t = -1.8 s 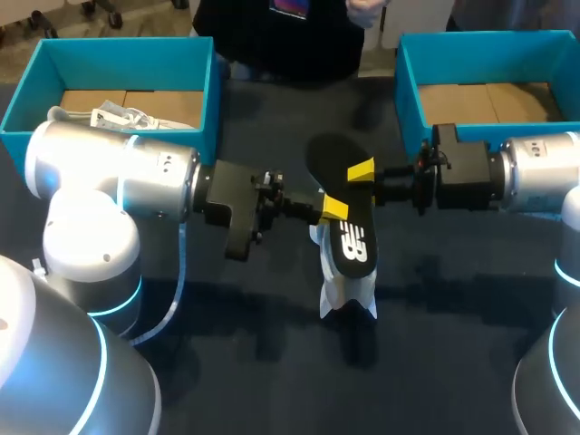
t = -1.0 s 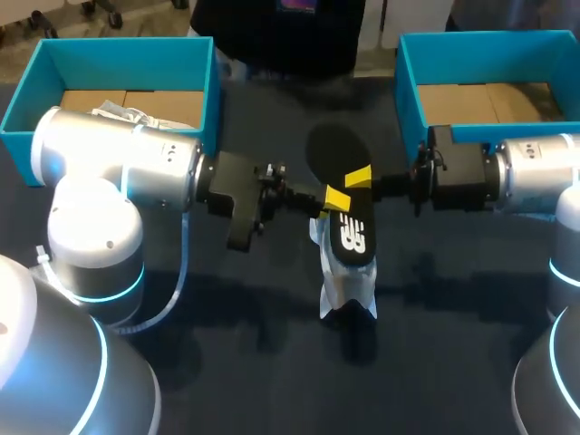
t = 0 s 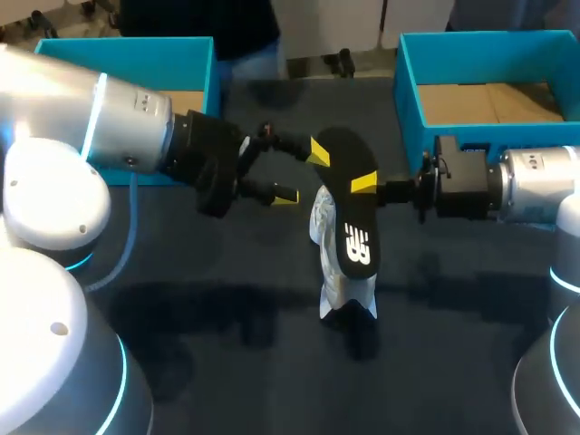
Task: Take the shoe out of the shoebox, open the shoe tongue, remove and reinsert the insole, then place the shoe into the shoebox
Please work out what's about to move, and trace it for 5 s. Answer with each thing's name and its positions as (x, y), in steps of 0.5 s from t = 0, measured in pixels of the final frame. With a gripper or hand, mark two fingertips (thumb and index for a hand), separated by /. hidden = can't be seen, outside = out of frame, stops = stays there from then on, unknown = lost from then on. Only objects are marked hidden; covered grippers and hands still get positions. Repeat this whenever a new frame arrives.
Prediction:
black insole with white logo and blue underside: (349, 201) (349, 203) (348, 205) (347, 204) (347, 204) (346, 206) (346, 206) (348, 204) (350, 200) (357, 192) (362, 188)
robot's left gripper: (327, 162)/(299, 196) (331, 158)/(298, 192) (338, 138)/(296, 172) (357, 129)/(305, 159) (357, 142)/(301, 163) (370, 152)/(311, 165) (374, 155)/(314, 162) (383, 151)/(323, 159) (375, 136)/(317, 156) (350, 144)/(299, 171) (332, 126)/(293, 166)
robot's right gripper: (351, 190)/(352, 192) (351, 192)/(351, 194) (349, 193)/(349, 195) (347, 193)/(348, 195) (349, 192)/(349, 194) (348, 194)/(348, 195) (349, 193)/(349, 195) (348, 192)/(348, 193) (352, 188)/(352, 189) (357, 182)/(357, 184) (365, 176)/(365, 177)

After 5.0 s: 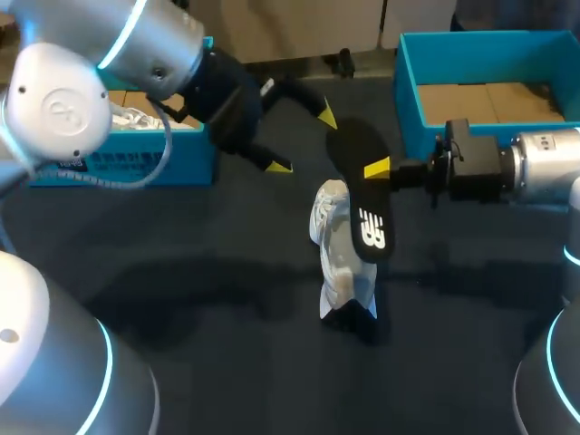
black insole with white logo and blue underside: (362, 188) (364, 188) (361, 187) (353, 188) (345, 188) (344, 190) (346, 192) (346, 195) (345, 201) (342, 214) (338, 219)
small pink toy: hidden hidden hidden hidden hidden hidden (157, 77) hidden (133, 110) (108, 56) hidden
hand on the left: outside outside outside outside outside outside (100, 25)/(91, 38) (95, 62)/(85, 81) (114, 94)/(105, 109) (103, 49)/(102, 66) outside
hand on the right: outside outside outside outside (232, 3)/(237, 11) (260, 16)/(266, 28) (251, 36)/(260, 49) (224, 33)/(233, 43) (207, 22)/(216, 32) (198, 27)/(210, 34) (201, 15)/(210, 24)
robot's left gripper: (332, 126)/(293, 166) (320, 118)/(295, 165) (319, 127)/(302, 175) (325, 137)/(318, 181) (345, 145)/(342, 175) (354, 153)/(352, 177) (354, 162)/(352, 179) (354, 171)/(354, 174) (354, 175)/(354, 177) (350, 189)/(350, 192) (346, 194)/(346, 197)
robot's right gripper: (365, 176)/(365, 177) (366, 176)/(366, 178) (363, 172)/(363, 174) (356, 175)/(356, 177) (344, 177)/(344, 178) (344, 178)/(344, 180) (348, 180)/(348, 182) (348, 182)/(348, 184) (354, 180)/(356, 196) (379, 184)/(392, 205) (388, 185)/(405, 201)

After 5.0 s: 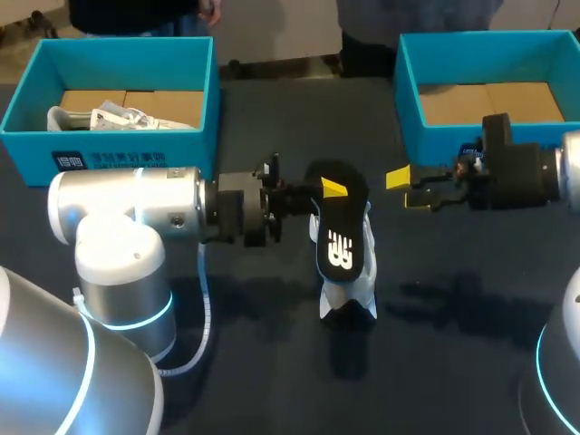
black insole with white logo and blue underside: (338, 219) (338, 219) (336, 220) (332, 221) (329, 222) (320, 210) (314, 204) (315, 215) (316, 223) (321, 231) (330, 243)
small pink toy: hidden (378, 203) hidden hidden hidden hidden (369, 91) hidden hidden (115, 32) (116, 54)
hand on the left: outside outside outside outside (208, 22)/(198, 30) (212, 33)/(204, 40) (255, 68)/(248, 82) (289, 75)/(284, 90) (240, 53)/(232, 67) (128, 26)/(115, 44) (131, 45)/(117, 67)
hand on the right: (201, 15)/(210, 24) (222, 5)/(230, 11) (294, 54)/(304, 62) (401, 141)/(416, 157) (507, 229)/(528, 251) (449, 188)/(470, 210) (309, 106)/(321, 124) (301, 83)/(305, 98) (317, 78)/(318, 91) (279, 71)/(282, 84) (246, 60)/(250, 74)
second person's hand: outside outside outside outside (577, 249)/(565, 267) (499, 131)/(483, 154) (380, 85)/(360, 101) outside outside outside outside
robot's left gripper: (346, 194)/(346, 197) (346, 194)/(346, 197) (346, 194)/(346, 197) (347, 195)/(347, 198) (340, 208)/(340, 211) (326, 199)/(326, 203) (326, 201)/(327, 205) (329, 220)/(330, 224) (329, 224)/(330, 228) (331, 237)/(332, 241) (347, 245)/(347, 248)
robot's right gripper: (388, 185)/(405, 201) (397, 199)/(415, 189) (411, 208)/(419, 181) (412, 208)/(420, 178) (420, 221)/(427, 179) (426, 233)/(431, 189) (438, 247)/(444, 200) (441, 255)/(445, 207) (434, 255)/(440, 208) (434, 253)/(438, 207) (428, 256)/(428, 209)

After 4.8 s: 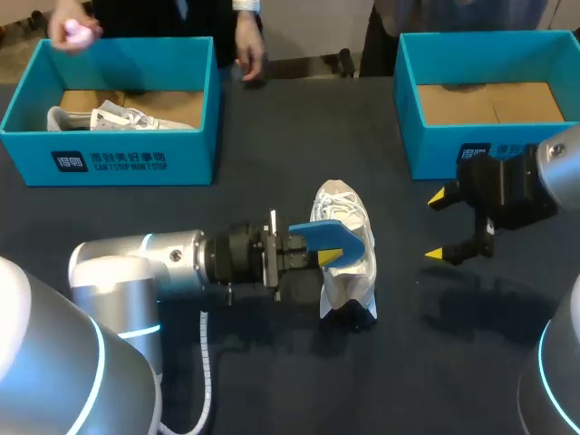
black insole with white logo and blue underside: (329, 243) (331, 244) (333, 245) (334, 245) (328, 245) (329, 244) (334, 244) (341, 250) (345, 257) (348, 260) (350, 260)
small pink toy: (78, 34) (173, 83) (268, 132) (344, 170) hidden hidden hidden (106, 2) hidden hidden hidden
hand on the left: (95, 25)/(80, 47) (185, 75)/(172, 96) (274, 124)/(264, 146) (346, 163)/(337, 185) outside outside outside outside (95, 43)/(88, 55) (99, 96)/(90, 105) (100, 105)/(91, 114)
hand on the right: (241, 66)/(246, 80) (252, 51)/(258, 64) (264, 35)/(270, 49) (280, 27)/(286, 41) (316, 50)/(317, 66) (297, 28)/(299, 39) (272, 11)/(275, 18) (277, 69)/(289, 86) (302, 155)/(334, 179) (274, 192)/(312, 216) (317, 197)/(343, 228)
robot's left gripper: (341, 246)/(342, 250) (349, 242)/(349, 245) (349, 246)/(349, 250) (340, 256)/(340, 259) (335, 252)/(335, 255) (339, 246)/(339, 249) (344, 245)/(345, 248) (351, 251)/(351, 255) (356, 253)/(356, 256) stops
robot's right gripper: (431, 256)/(433, 210) (424, 261)/(419, 213) (405, 269)/(400, 222) (389, 268)/(385, 223) (384, 271)/(380, 227) (383, 268)/(380, 224) (382, 269)/(378, 225) (382, 271)/(378, 227) stops

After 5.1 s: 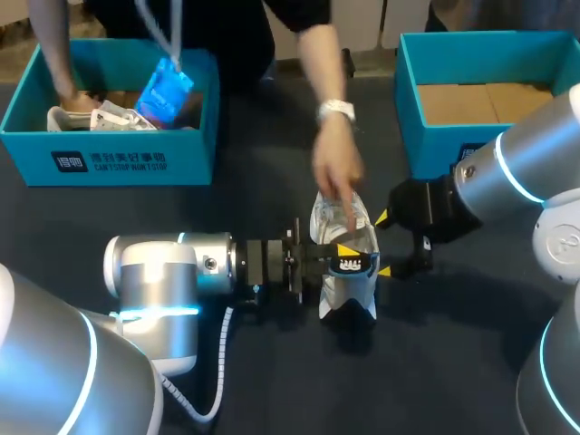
black insole with white logo and blue underside: (351, 260) (349, 258) (347, 257) (347, 253) (348, 250) (349, 249) stops
small pink toy: hidden hidden hidden hidden hidden hidden (98, 105) (122, 85) hidden hidden hidden
hand on the left: (100, 105)/(91, 114) (101, 104)/(91, 114) (101, 103)/(91, 113) (102, 102)/(91, 113) (102, 102)/(92, 113) (102, 102)/(92, 113) (101, 102)/(92, 112) (125, 77)/(117, 95) outside outside outside
hand on the right: (329, 197)/(352, 229) (331, 204)/(348, 228) (333, 211)/(345, 228) (334, 211)/(345, 227) (331, 200)/(345, 217) (307, 157)/(320, 172) (278, 109)/(284, 121) (256, 81)/(258, 95) (274, 41)/(277, 54) outside outside
robot's left gripper: (359, 256)/(359, 259) (360, 244)/(361, 262) (349, 251)/(349, 258) (344, 259)/(344, 262) (345, 253)/(345, 256) (350, 247)/(349, 262) (346, 260)/(345, 262) (346, 256)/(346, 259) (347, 247)/(346, 262) (343, 257)/(342, 267) (347, 256)/(347, 259)

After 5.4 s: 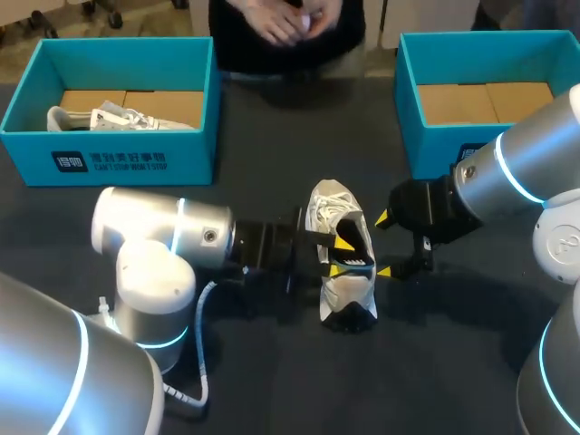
small pink toy: (304, 22) (326, 43) (358, 64) (356, 64) (335, 45) (311, 31) hidden hidden hidden hidden hidden
hand on the left: (304, 18)/(300, 38) (324, 35)/(321, 53) (359, 57)/(355, 79) (356, 56)/(354, 82) (337, 36)/(333, 61) (319, 18)/(309, 43) outside outside outside outside outside
hand on the right: (305, 11)/(308, 35) (324, 33)/(330, 56) (361, 54)/(362, 78) (359, 56)/(361, 77) (359, 49)/(357, 68) (359, 44)/(350, 60) (338, 30)/(332, 44) (316, 16)/(314, 28) (303, 8)/(304, 19) outside outside
robot's left gripper: (352, 253)/(350, 266) (346, 253)/(344, 267) (347, 265)/(347, 267) (350, 261)/(350, 263) (352, 248)/(348, 267) (349, 249)/(345, 268) (342, 238)/(336, 263) (328, 219)/(312, 260) (330, 193)/(300, 238) (331, 191)/(299, 234) (329, 199)/(289, 235)
robot's right gripper: (383, 274)/(381, 230) (383, 274)/(381, 230) (383, 274)/(381, 230) (383, 274)/(381, 230) (383, 274)/(381, 230) (383, 274)/(381, 230) (383, 274)/(381, 230) (383, 274)/(381, 230) (393, 270)/(393, 227) (431, 255)/(425, 212) (477, 251)/(467, 206)

